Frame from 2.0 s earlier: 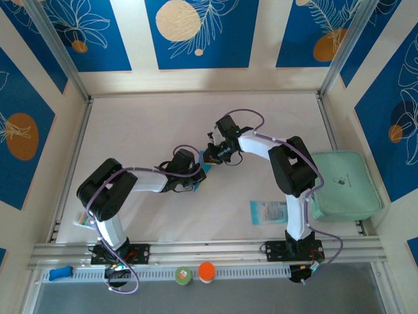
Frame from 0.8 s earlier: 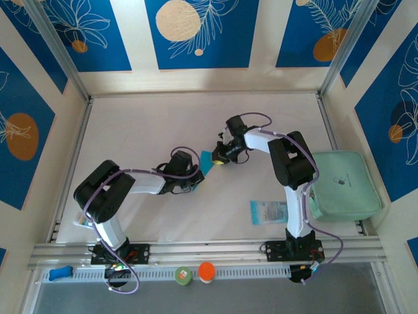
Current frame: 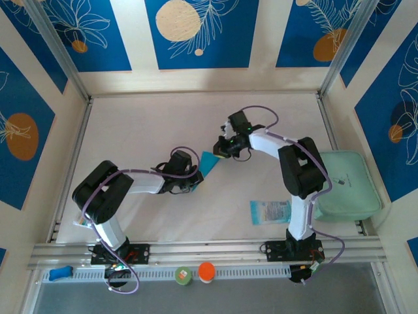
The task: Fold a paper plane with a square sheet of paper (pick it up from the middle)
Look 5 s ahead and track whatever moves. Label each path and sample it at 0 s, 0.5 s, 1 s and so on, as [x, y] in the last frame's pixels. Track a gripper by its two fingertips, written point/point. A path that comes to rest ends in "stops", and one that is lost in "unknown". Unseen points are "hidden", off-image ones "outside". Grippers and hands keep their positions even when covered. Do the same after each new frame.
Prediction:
robot's left gripper: [202, 179]/[202, 179] [202, 180]/[203, 179] [207, 175]/[207, 175] [201, 181]/[201, 181] [194, 189]/[194, 189] [201, 172]/[202, 172] [198, 179]/[199, 179] [193, 183]/[194, 182] [189, 187]/[190, 187] [174, 187]/[179, 184] [150, 175]/[169, 165]
robot's right gripper: [215, 154]/[216, 154] [209, 165]/[209, 165] [209, 165]/[209, 165] [209, 166]/[209, 166] [210, 165]/[210, 165] [210, 165]/[210, 165] [210, 165]/[210, 165] [210, 167]/[210, 167] [210, 167]/[210, 167] [211, 164]/[212, 164] [205, 149]/[214, 150]

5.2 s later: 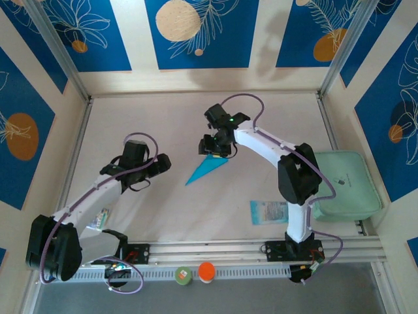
blue paper plane: [207, 168] [207, 168] [207, 168] [204, 168] [200, 167] [192, 171] [198, 171] stops
robot's left gripper: [146, 172]/[166, 163] [144, 171]/[164, 163] [144, 171]/[164, 163] [144, 171]/[164, 163] [147, 171]/[166, 163] [161, 177]/[173, 169] [177, 181]/[184, 175] [187, 172]/[190, 169] [189, 170]/[189, 170] [190, 169]/[190, 168] [186, 169]/[186, 169]
robot's right gripper: [204, 154]/[215, 155] [203, 157]/[214, 161] [207, 161]/[217, 165] [211, 168]/[217, 171] [209, 163]/[209, 163] [201, 168]/[201, 168] [206, 167]/[206, 167] [206, 167]/[206, 167] [207, 168]/[209, 169] stops

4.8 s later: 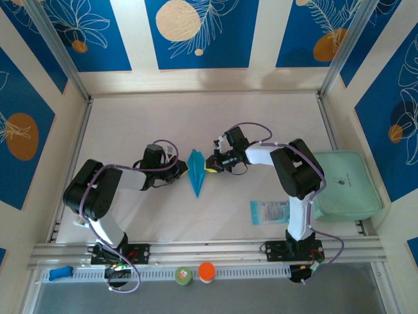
blue paper plane: [197, 171] [196, 171] [197, 172] [198, 172] [197, 173] [198, 173] [199, 173] [199, 173] [199, 173] [198, 171] [201, 147]
robot's left gripper: [189, 169]/[189, 169] [183, 172]/[183, 172] [178, 174]/[182, 171] [189, 179]/[195, 176] [192, 180]/[199, 176] [198, 180]/[206, 177] [197, 181]/[206, 180] [195, 181]/[202, 180] [196, 180]/[201, 180] [196, 177]/[197, 177] [198, 153]/[199, 153]
robot's right gripper: [206, 168]/[206, 168] [210, 172]/[210, 172] [209, 170]/[209, 170] [209, 170]/[209, 170] [208, 171]/[208, 171] [207, 170]/[207, 170] [208, 170]/[208, 170] [208, 170]/[208, 170] [208, 170]/[208, 170] [212, 158]/[218, 161] [230, 153]/[240, 157]

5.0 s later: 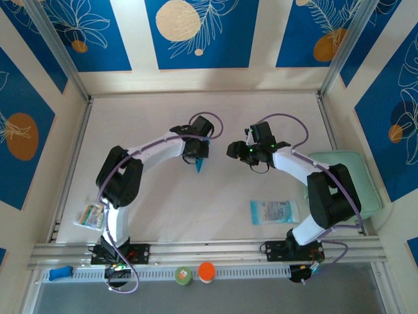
blue paper plane: [201, 147] [202, 141] [202, 137] [201, 137] [199, 137] [198, 137] stops
robot's left gripper: [198, 154]/[199, 154] [198, 142]/[200, 142] [197, 145]/[202, 145] [194, 145]/[202, 145] [191, 145]/[202, 144] [192, 144]/[203, 143] [191, 137]/[204, 136] [161, 126]/[183, 121] [101, 158]/[126, 150] [106, 157]/[130, 152] [120, 148]/[142, 147]
robot's right gripper: [230, 153]/[240, 157] [229, 157]/[239, 161] [228, 159]/[237, 163] [228, 159]/[237, 163] [228, 159]/[237, 163] [228, 160]/[237, 163] [230, 156]/[241, 161] [250, 131]/[271, 136] [265, 146]/[288, 147] [268, 146]/[291, 146] [263, 147]/[285, 146]

